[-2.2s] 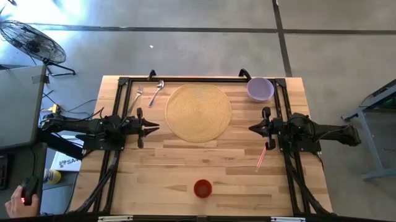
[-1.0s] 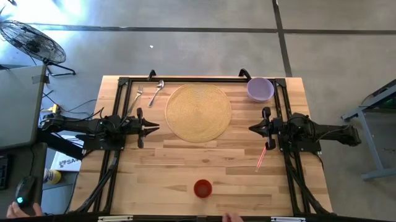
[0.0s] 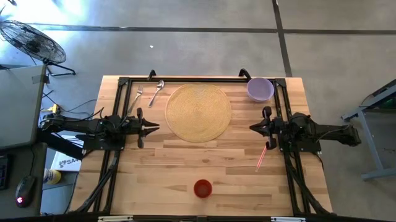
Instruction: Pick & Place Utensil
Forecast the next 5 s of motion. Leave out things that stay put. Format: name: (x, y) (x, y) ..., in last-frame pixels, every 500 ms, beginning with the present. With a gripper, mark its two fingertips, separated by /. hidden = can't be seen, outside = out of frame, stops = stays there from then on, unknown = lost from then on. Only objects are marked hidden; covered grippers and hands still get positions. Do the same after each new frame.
robot's right gripper: (250, 127)/(250, 127) (251, 127)/(251, 127) (252, 126)/(252, 126) (254, 124)/(254, 124) (249, 126)/(249, 122) (240, 129)/(240, 121) (231, 147)/(228, 136) (224, 168)/(219, 156) (216, 183)/(209, 168) (214, 195)/(204, 181) (206, 200)/(197, 186)

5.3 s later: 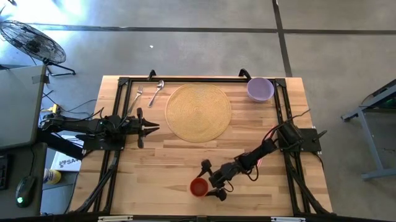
red plastic cup: (199, 187) (199, 188) (199, 187) (199, 185) (203, 154) (210, 104) (217, 83) (217, 82) (215, 84) stops
robot's right gripper: (202, 196)/(194, 182) (202, 197)/(193, 182) (199, 198)/(191, 184) (198, 197)/(191, 185) (196, 164)/(195, 150) (201, 108)/(208, 98) (210, 88)/(218, 81) (211, 86)/(218, 81) (210, 89)/(218, 83) (209, 91)/(218, 84) (213, 94)/(221, 86)

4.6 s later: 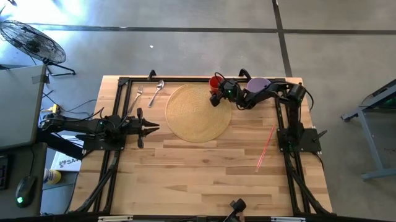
robot's right gripper: (210, 91)/(218, 84) (214, 96)/(223, 87) (224, 99)/(232, 90) (241, 92)/(252, 83) (242, 94)/(253, 88) (245, 97)/(255, 90) (243, 99)/(254, 92) (242, 100)/(253, 93) (242, 98)/(253, 91) stops

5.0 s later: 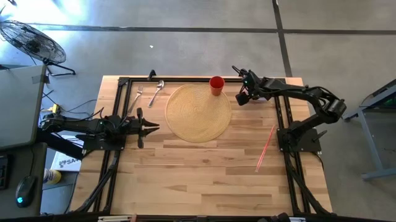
purple bowl: (260, 90) (260, 90) (260, 91) (260, 92) (259, 93) (254, 103) (245, 111) (228, 108) (211, 104) (197, 102) (198, 102)
robot's right gripper: (244, 97)/(252, 93) (246, 97)/(252, 94) (247, 95)/(249, 94) (247, 94)/(248, 94) (246, 96)/(246, 96) (240, 111)/(240, 111) (237, 118)/(237, 118) (223, 119)/(223, 119) (197, 124)/(197, 124) (193, 114)/(193, 114) (194, 116)/(194, 116)

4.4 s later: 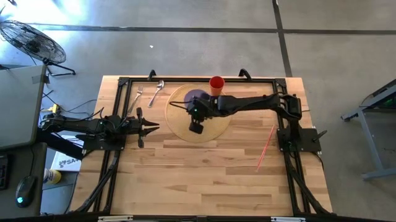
robot's right gripper: (192, 115)/(192, 115) (193, 117)/(193, 117) (195, 116)/(195, 116) (195, 116)/(195, 116) (195, 116)/(196, 114) (195, 119)/(196, 111) (212, 135)/(214, 126) (243, 153)/(247, 144) (265, 155)/(271, 147) (262, 153)/(271, 152) (259, 155)/(268, 154)

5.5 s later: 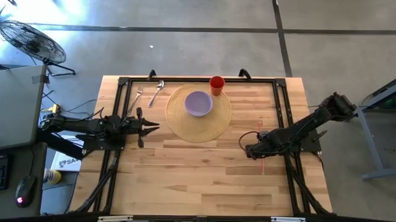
red drinking straw: (261, 149) (261, 148) (260, 147) (260, 147) (252, 131) (240, 103) (228, 76) (219, 66) (216, 70) (210, 76) (208, 77)
robot's right gripper: (258, 154)/(263, 154) (259, 153)/(261, 152) (259, 153)/(262, 152) (259, 152)/(260, 152) (258, 146)/(258, 146) (234, 119)/(234, 119) (223, 84)/(223, 84) (217, 72)/(217, 72) (215, 78)/(215, 78) (214, 82)/(216, 81) (217, 89)/(220, 85)

